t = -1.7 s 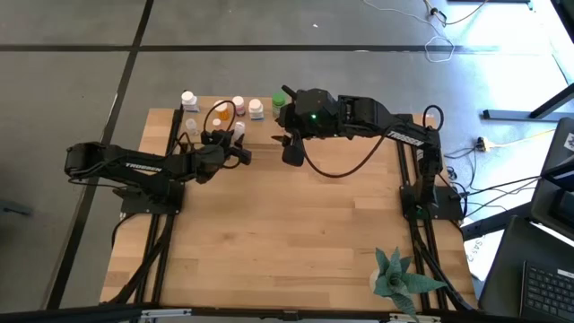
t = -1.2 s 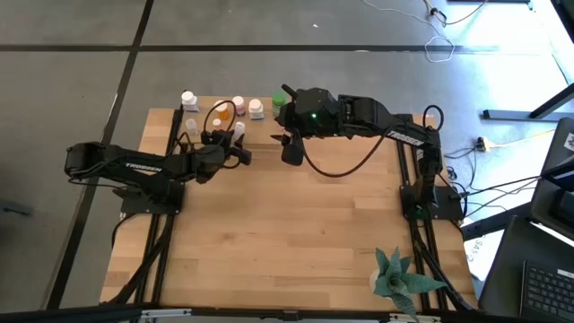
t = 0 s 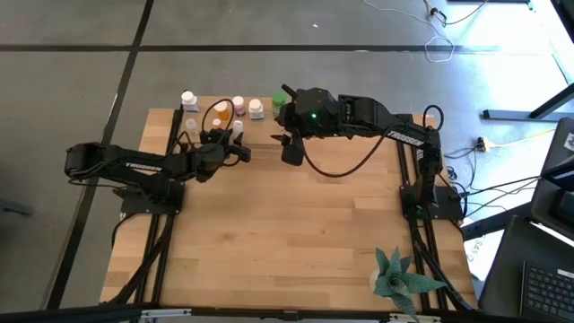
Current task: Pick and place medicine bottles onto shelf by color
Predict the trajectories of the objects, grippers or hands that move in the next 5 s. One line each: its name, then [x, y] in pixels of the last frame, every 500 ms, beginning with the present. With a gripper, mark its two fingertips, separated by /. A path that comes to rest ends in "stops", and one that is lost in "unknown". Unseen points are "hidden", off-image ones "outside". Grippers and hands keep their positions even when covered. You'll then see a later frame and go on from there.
robot's left gripper: [235, 128]/[243, 132] [234, 127]/[243, 131] [232, 126]/[242, 130] [233, 124]/[243, 128] [233, 122]/[243, 127] [233, 122]/[243, 127] [233, 121]/[243, 126] [233, 121]/[243, 126] [235, 121]/[245, 126] [235, 115]/[245, 121] [235, 120]/[245, 128]

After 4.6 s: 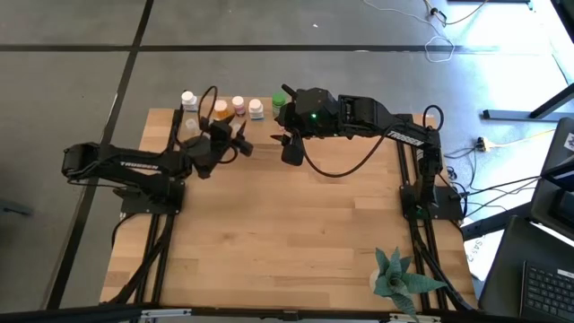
robot's left gripper: [235, 113]/[246, 119] [233, 124]/[243, 132] [221, 139]/[232, 147] [216, 133]/[216, 134] [202, 128]/[202, 128] [207, 162]/[207, 162] [203, 161]/[203, 161] [207, 160]/[207, 160] [216, 169]/[216, 169] [222, 175]/[222, 175] [224, 175]/[224, 175]
robot's right gripper: [271, 136]/[275, 121] [271, 136]/[275, 121] [271, 136]/[275, 120] [271, 136]/[275, 120] [260, 128]/[266, 112] [258, 131]/[261, 119] [297, 138]/[297, 137] [350, 121]/[350, 121] [359, 135]/[359, 134] [371, 154]/[371, 153] [377, 163]/[377, 163]

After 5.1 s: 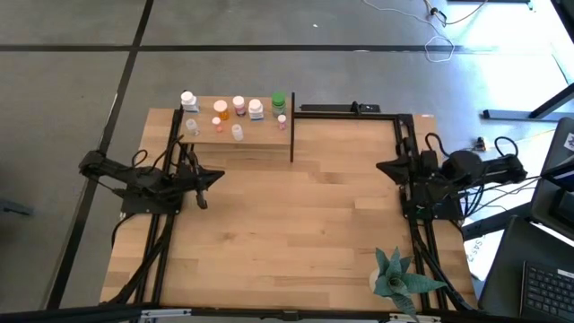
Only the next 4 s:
robot's right gripper: [376, 166]/[376, 165] [366, 175]/[366, 174] stops

